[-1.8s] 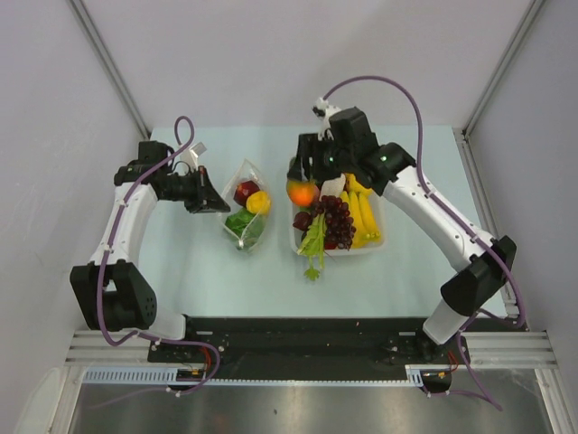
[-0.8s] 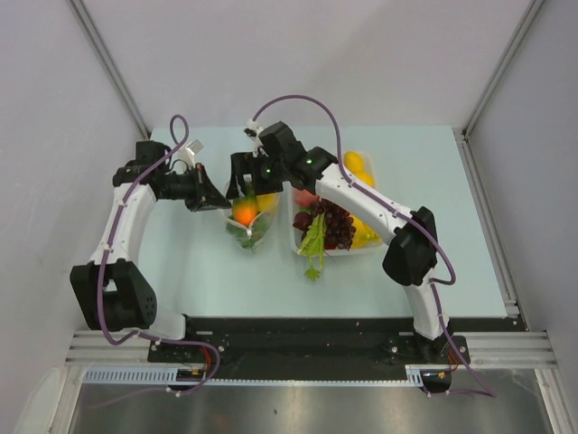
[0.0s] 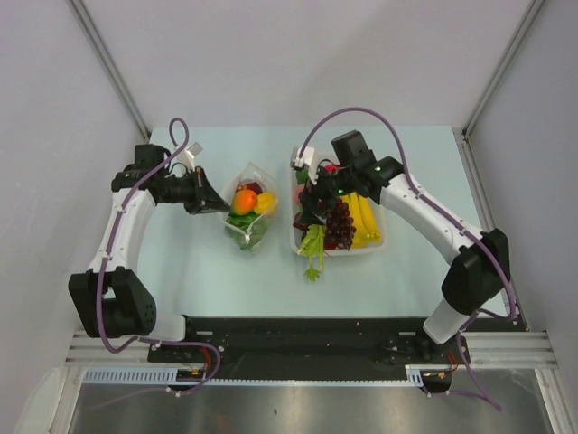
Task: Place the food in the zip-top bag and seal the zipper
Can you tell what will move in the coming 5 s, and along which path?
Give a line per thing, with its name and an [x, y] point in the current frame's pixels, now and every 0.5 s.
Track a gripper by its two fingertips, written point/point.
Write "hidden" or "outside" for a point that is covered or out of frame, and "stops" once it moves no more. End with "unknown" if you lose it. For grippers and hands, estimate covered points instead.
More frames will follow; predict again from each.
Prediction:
orange-green mango: [244, 202] [244, 202] [244, 202] [244, 202] [243, 201] [244, 201] [241, 204] [239, 207] [240, 206] [241, 215] hidden
small dark red plum: [303, 221] [303, 221] [302, 216] [274, 171] [251, 183] [252, 219] [249, 232] [247, 235] [247, 235] [266, 236] [272, 236]
red apple: [251, 193] [251, 193] [251, 193] [251, 193] [251, 193] [250, 193] [243, 195] [238, 197] [238, 196] [234, 209] hidden
green bell pepper: [240, 222] [240, 222] [240, 222] [240, 222] [240, 222] [241, 221] [242, 222] [242, 224] [242, 224] [256, 224] [259, 224]
green lettuce leaf: [250, 233] [250, 233] [250, 233] [250, 233] [250, 233] [249, 234] [250, 236] [250, 238] [249, 239] [258, 243] [262, 245]
robot's left gripper: [230, 208]/[230, 208] [230, 207]/[230, 207] [230, 207]/[230, 207] [230, 207]/[230, 207] [230, 207]/[230, 207] [231, 206]/[231, 206] [228, 208]/[228, 208] [228, 212]/[228, 212] [224, 216]/[230, 205] [220, 184]/[232, 216] [268, 203]/[266, 241]
robot's right gripper: [299, 221]/[304, 196] [297, 235]/[295, 211] [297, 225]/[296, 213] [268, 177]/[271, 162] [243, 188]/[244, 174] [237, 211]/[240, 183] [262, 222]/[271, 201] [252, 238]/[263, 219] [255, 227]/[255, 227] [271, 224]/[271, 224] [275, 223]/[275, 223]

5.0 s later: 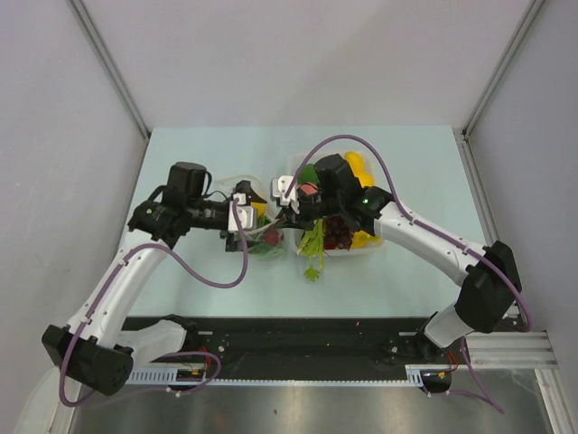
clear zip-top bag: [252, 216] [253, 218] [253, 225] [254, 233] [254, 238] [254, 238] [254, 238] [254, 237] [249, 231] [248, 236] [246, 242]
orange-green mango: hidden hidden hidden hidden [231, 237] [231, 236] [229, 233] [230, 235] [228, 235] [234, 245] [235, 251]
small dark red plum: [272, 236] [273, 234] [271, 232] [269, 230] [268, 229] [268, 230] [267, 230] [268, 228] [265, 221] [268, 225] [267, 229]
red apple: hidden hidden hidden hidden [225, 242] [225, 242] [226, 242] [226, 242] [221, 243] [225, 254] [227, 262]
yellow lemon: [256, 206] hidden hidden hidden hidden hidden [237, 227] [238, 226] [234, 226] [234, 233] [236, 239]
green bell pepper: [259, 224] [257, 226] [256, 231] [254, 237] [253, 241] [253, 240] [252, 239] [253, 239] [251, 233] [255, 237] [256, 242]
robot's left gripper: [267, 205]/[265, 242] [273, 211]/[271, 226] [260, 221]/[260, 221] [259, 220]/[259, 220] [260, 219]/[260, 219] [260, 198]/[269, 219] [275, 208]/[276, 212] [264, 209]/[264, 210] [243, 208]/[243, 209] [246, 213]/[247, 214] [250, 220]/[250, 222]
robot's right gripper: [275, 223]/[275, 223] [277, 223]/[277, 223] [273, 221]/[273, 191] [272, 216]/[274, 203] [270, 214]/[270, 213] [269, 214]/[269, 214] [270, 213]/[270, 213] [274, 211]/[274, 211] [279, 204]/[279, 204] [265, 227]/[266, 196] [264, 222]/[263, 212]

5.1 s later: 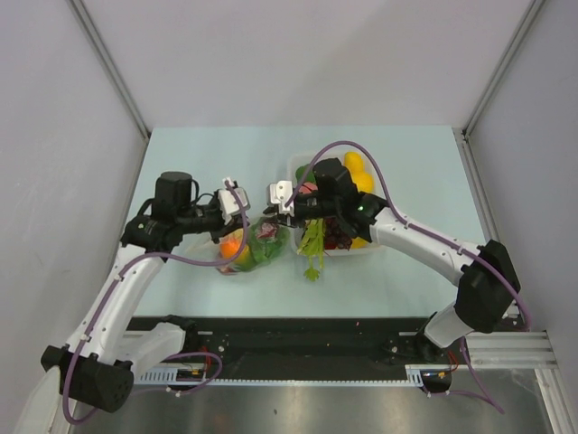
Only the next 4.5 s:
clear zip-top bag: [246, 242] [247, 243] [251, 239] [254, 235] [253, 235] [249, 237] [246, 222] [238, 161] [251, 226] [249, 222]
orange-green mango: [235, 252] [235, 253] [241, 248] [243, 241] [242, 241] [240, 245] [236, 230] [230, 174] [228, 242] [227, 237]
small dark red plum: [266, 230] [267, 229] [274, 224] [278, 220] [277, 220] [274, 221] [271, 208] [261, 148] [271, 243] [268, 236]
red apple: [227, 263] [226, 263] [226, 260] [227, 253] [227, 252] [226, 256] [223, 237] [218, 179] hidden hidden
yellow lemon: [237, 240] [236, 240] [236, 236] [237, 229] [237, 229] [237, 232] [237, 230] hidden [235, 212] [234, 214]
green bell pepper: [256, 243] [256, 242] [259, 235] [262, 234] [262, 234] [259, 235] [255, 221] [245, 158] [256, 233] [255, 228]
green lettuce leaf: [264, 250] [264, 249] [268, 244] [271, 240] [271, 240] [269, 241] [266, 228] [253, 167] [266, 218] [265, 214]
robot's left gripper: [249, 221]/[249, 222] [244, 227]/[245, 228] [221, 235]/[221, 236] [192, 251]/[196, 258] [196, 206]/[211, 228] [227, 210]/[237, 230] [236, 208]/[236, 208] [230, 159]/[230, 159] [243, 247]/[243, 250] [231, 195]/[247, 224]
robot's right gripper: [264, 220]/[264, 213] [264, 216]/[264, 216] [276, 206]/[276, 206] [280, 202]/[280, 202] [278, 203]/[278, 203] [274, 205]/[274, 205] [270, 209]/[273, 193] [277, 187]/[294, 157] [297, 177]/[319, 154] [320, 167]/[344, 148]

